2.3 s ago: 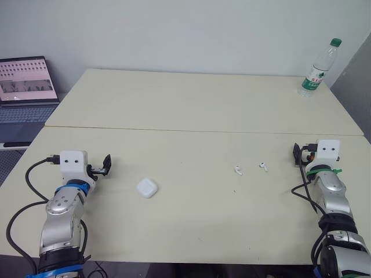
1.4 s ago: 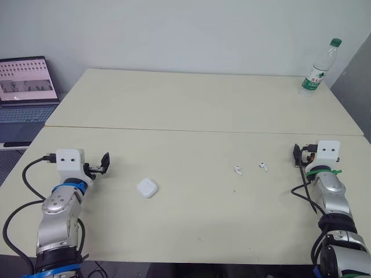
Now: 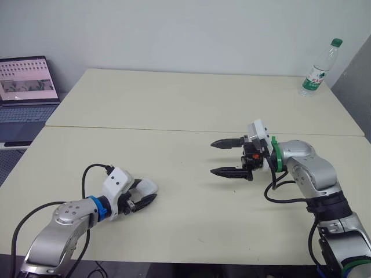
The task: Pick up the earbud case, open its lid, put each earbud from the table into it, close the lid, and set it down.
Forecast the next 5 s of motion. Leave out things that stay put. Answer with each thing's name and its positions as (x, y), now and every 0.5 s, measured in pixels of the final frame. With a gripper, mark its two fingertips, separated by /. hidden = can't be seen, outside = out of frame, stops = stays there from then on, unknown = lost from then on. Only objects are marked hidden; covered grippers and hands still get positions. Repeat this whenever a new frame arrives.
white earbud case: (147, 188) (156, 148) (169, 134) (174, 138) (173, 137) (180, 138) (183, 140) (173, 145) (167, 141) (166, 141) (158, 135)
left gripper: (142, 180)/(157, 194) (154, 137)/(164, 157) (169, 122)/(174, 144) (174, 126)/(174, 149) (174, 126)/(175, 149) (163, 118)/(171, 146) (156, 116)/(166, 144) (161, 134)/(163, 148) (166, 135)/(167, 148) (165, 136)/(166, 146) (155, 133)/(158, 141)
right gripper: (210, 171)/(210, 145) (198, 159)/(201, 140) (174, 152)/(181, 138) (164, 149)/(173, 136) (166, 147)/(173, 140) (174, 146)/(179, 138) (178, 146)/(183, 138) (170, 151)/(175, 140) (166, 147)/(169, 136) (165, 147)/(168, 137) (173, 147)/(182, 125)

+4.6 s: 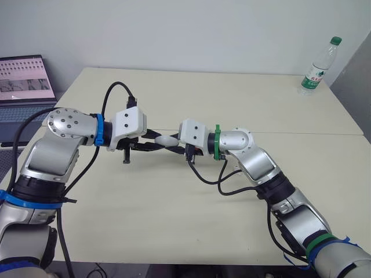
white earbud case: (166, 141) (155, 133) (159, 134) (162, 135) (163, 135) (162, 130) (158, 121) (154, 110) (153, 108) stops
white earbud: (238, 170) (238, 170) (238, 170) (238, 170) (238, 170) (238, 170) (238, 170) (239, 170) (240, 165) (240, 162) (238, 161)
left gripper: (165, 137)/(166, 146) (152, 131)/(156, 140) (155, 133)/(160, 141) (158, 134)/(163, 142) (159, 133)/(164, 142) (158, 130)/(163, 138) (155, 122)/(162, 129) (151, 114)/(161, 118) (150, 112)/(160, 116) stops
right gripper: (165, 147)/(168, 137) (176, 147)/(185, 122) (171, 138)/(182, 114) (172, 126)/(186, 104) (167, 132)/(180, 108) (174, 144)/(186, 121) (199, 165)/(210, 146) (220, 180)/(234, 164) (224, 172)/(240, 159) (225, 172)/(242, 161) (221, 173)/(237, 161)

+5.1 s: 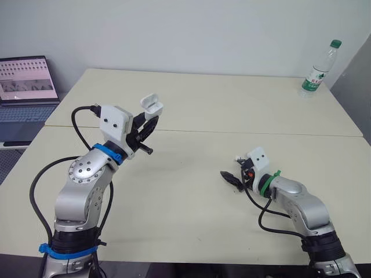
white earbud case: (152, 107) (151, 108) (151, 108) (151, 108) (152, 108) (156, 108) (158, 111) (158, 114) (158, 113) (161, 111) (165, 107)
white earbud: (238, 160) (242, 163) (242, 162) (241, 161) (256, 164) (296, 175) (322, 188) (328, 193) (321, 190) (266, 151) (195, 100)
left gripper: (148, 111)/(159, 116) (147, 112)/(157, 117) (147, 112)/(157, 117) (147, 112)/(157, 117) (149, 112)/(159, 117) (153, 113)/(163, 117) (155, 115)/(166, 119) (154, 118)/(165, 122) (155, 117)/(165, 121) (157, 116)/(168, 120) (162, 112)/(172, 116)
right gripper: (220, 172)/(237, 160) (225, 174)/(242, 163) (226, 170)/(243, 160) (229, 166)/(243, 158) (249, 167)/(256, 161) (292, 179)/(293, 172) (318, 191)/(316, 180) (323, 197)/(320, 180) (317, 193)/(316, 182) (262, 154)/(265, 149) (190, 102)/(196, 98)

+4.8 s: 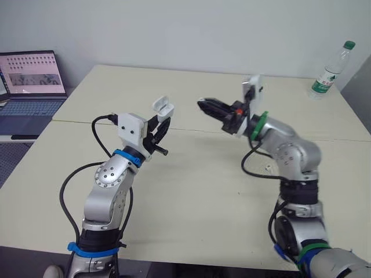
white earbud case: (164, 109) (167, 105) (170, 102) (173, 103) (173, 103) (173, 103) (173, 103) (173, 108) (173, 113) stops
white earbud: (202, 101) (184, 99) (170, 98) (172, 98) (172, 99) hidden (173, 104) (172, 110) (171, 114) stops
left gripper: (161, 114)/(170, 118) (163, 110)/(173, 115) (167, 108)/(177, 112) (170, 108)/(180, 112) (170, 108)/(180, 112) (170, 108)/(180, 112) (170, 108)/(180, 111) (169, 113)/(180, 117) (169, 118)/(179, 121) stops
right gripper: (197, 103)/(203, 99) (180, 101)/(186, 97) (165, 99)/(173, 96) (167, 99)/(175, 95) (168, 99)/(175, 96) (162, 102)/(174, 97) (183, 96)/(193, 92) (230, 133)/(240, 129) (259, 164)/(270, 159) (256, 167)/(264, 162) (266, 172)/(270, 167)

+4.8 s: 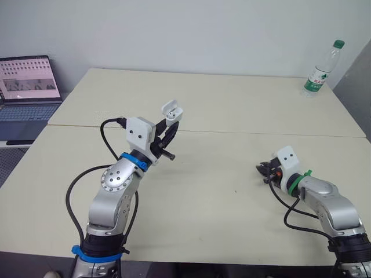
white earbud case: (173, 112) (174, 112) (176, 112) (176, 112) (176, 112) (179, 114) (182, 113) (187, 111) (188, 111) (191, 117) (203, 141)
white earbud: (171, 114) (173, 114) (174, 114) (174, 114) (174, 114) (177, 115) (181, 114) (185, 112) (186, 112) (189, 118) (201, 143)
white earbud: (264, 166) (290, 180) (316, 193) (323, 198) (323, 198) (238, 123) (207, 103) (194, 101) (193, 104) (195, 116) (208, 140)
left gripper: (169, 118)/(179, 121) (170, 118)/(181, 121) (172, 118)/(182, 121) (172, 118)/(183, 121) (172, 118)/(183, 121) (175, 119)/(185, 122) (179, 117)/(189, 122) (183, 116)/(194, 120) (184, 116)/(195, 120) (187, 122)/(197, 126) (198, 144)/(206, 151)
right gripper: (256, 166)/(260, 163) (282, 181)/(284, 174) (309, 196)/(307, 184) (317, 202)/(315, 187) (319, 201)/(317, 193) (234, 126)/(238, 120) (203, 104)/(208, 99) (190, 100)/(195, 95) (189, 103)/(196, 97) (193, 107)/(202, 98) (207, 112)/(210, 109)

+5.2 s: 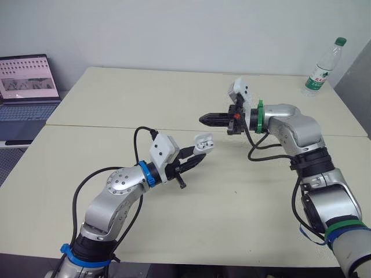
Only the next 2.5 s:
white earbud case: (203, 144) (202, 144) (205, 146) (207, 155) (210, 164) (212, 170)
left gripper: (199, 147)/(206, 153) (198, 147)/(205, 154) (200, 148)/(207, 156) (204, 157)/(210, 163) (209, 166)/(213, 170) (212, 171)/(215, 174)
right gripper: (199, 120)/(201, 118) (200, 131)/(202, 128) (199, 133)/(201, 130) (211, 154)/(212, 141) (223, 175)/(224, 153) (230, 188)/(231, 160)

